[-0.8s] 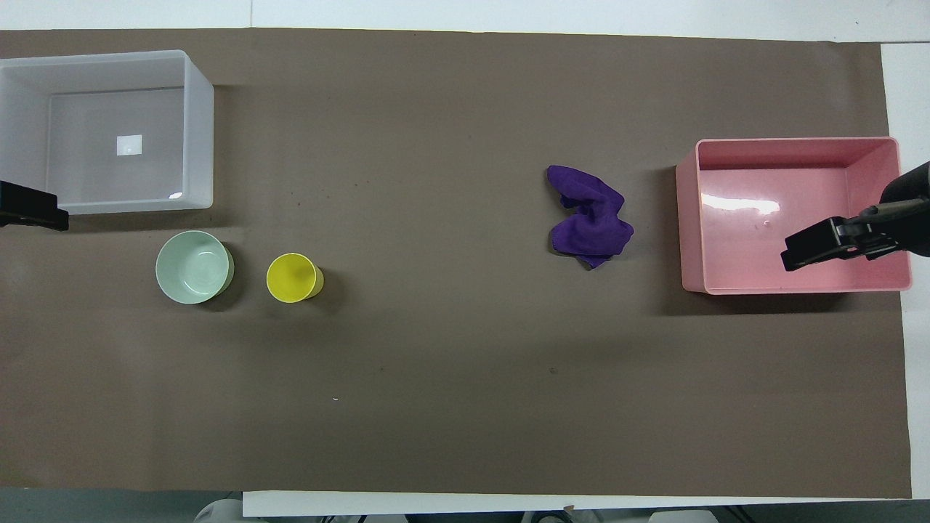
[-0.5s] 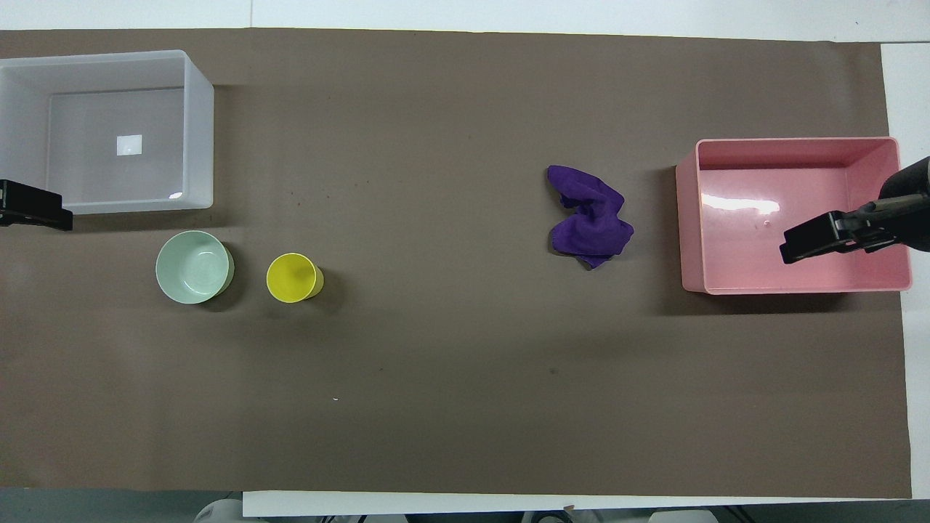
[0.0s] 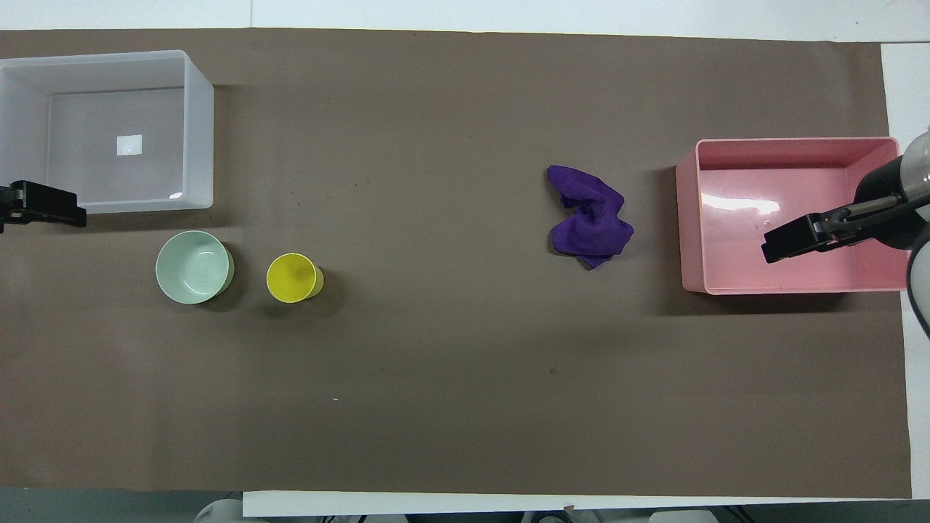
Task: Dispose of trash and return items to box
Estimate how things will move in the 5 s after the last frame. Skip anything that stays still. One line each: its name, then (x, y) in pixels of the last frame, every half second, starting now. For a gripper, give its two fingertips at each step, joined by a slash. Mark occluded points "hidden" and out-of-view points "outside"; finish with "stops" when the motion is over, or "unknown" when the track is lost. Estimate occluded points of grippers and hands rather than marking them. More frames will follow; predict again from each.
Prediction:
pale green bowl: (195, 267) (195, 267) (195, 267) (201, 272) (186, 254) (134, 185) (109, 122) (136, 123) (145, 128) stops
purple cloth: (589, 216) (589, 216) (589, 216) (589, 216) (598, 209) (655, 197) (746, 197) (762, 217) (736, 227) stops
robot's left gripper: (69, 218)/outside (149, 271)/(87, 276) (193, 287)/(146, 293) (189, 285)/(183, 286) (166, 264)/(159, 265) (97, 196)/(90, 197) (83, 126)/(76, 128) (121, 138)/(112, 142) (92, 106)/(42, 124) (47, 130)/outside (163, 189)/(98, 200)
robot's right gripper: (843, 238)/(769, 253) (776, 227)/(708, 242) (651, 196)/(595, 209) (609, 208)/(564, 219) (593, 213)/(587, 214) (652, 190)/(648, 191) (775, 188)/(771, 188) (767, 212)/(763, 213) (768, 214)/(737, 218) (791, 202)/(733, 212) (827, 214)/(757, 227)

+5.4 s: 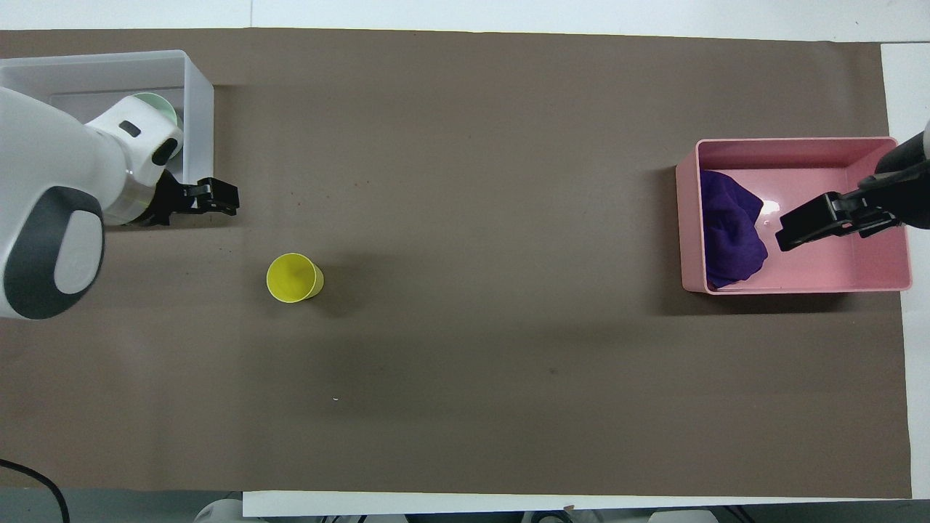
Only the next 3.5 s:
yellow cup: (295, 278) (295, 278) (295, 279) (282, 236) (162, 145) (107, 114) (122, 127) (128, 129)
robot's left gripper: (227, 208)/(165, 218) (290, 276)/(235, 281) (273, 282)/(262, 283) (271, 258)/(269, 259) (108, 143)/(106, 144) (61, 119)/(59, 121) (98, 137)/(93, 140) (90, 114)/(45, 143)
robot's right gripper: (857, 230)/(783, 242) (846, 245)/(774, 256) (838, 246)/(767, 257) (847, 244)/(774, 256) stops

